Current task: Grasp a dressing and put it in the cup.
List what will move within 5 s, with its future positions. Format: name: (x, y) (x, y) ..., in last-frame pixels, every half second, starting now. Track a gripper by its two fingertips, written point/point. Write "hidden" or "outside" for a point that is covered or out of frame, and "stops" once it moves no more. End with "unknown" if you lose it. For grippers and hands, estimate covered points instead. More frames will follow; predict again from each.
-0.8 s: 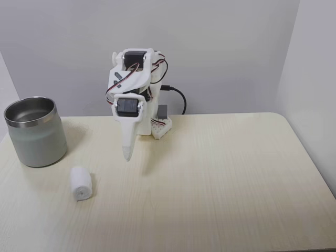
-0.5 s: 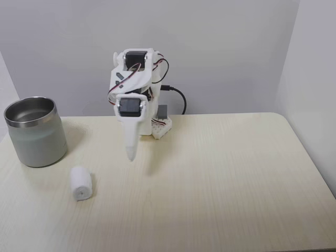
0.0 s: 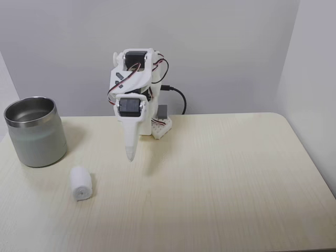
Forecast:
white gauze roll: (81, 183) (81, 183) (81, 183) (81, 183) (81, 183) (79, 184) (82, 183) (87, 181) (72, 156) (60, 131) (49, 118)
white robot gripper: (131, 160)/(131, 156) (126, 127)/(128, 125) (101, 106)/(115, 111) (66, 103)/(98, 114) (52, 144)/(91, 139) (57, 180)/(90, 166) (69, 194)/(90, 177) (82, 191)/(92, 176) (66, 164)/(80, 152) (52, 138)/(70, 127) (41, 123)/(58, 116)

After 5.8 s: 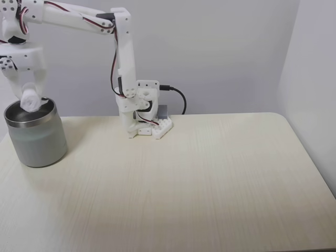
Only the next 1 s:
white robot gripper: (22, 100)/(38, 99) (7, 99)/(35, 97) (1, 96)/(34, 94)

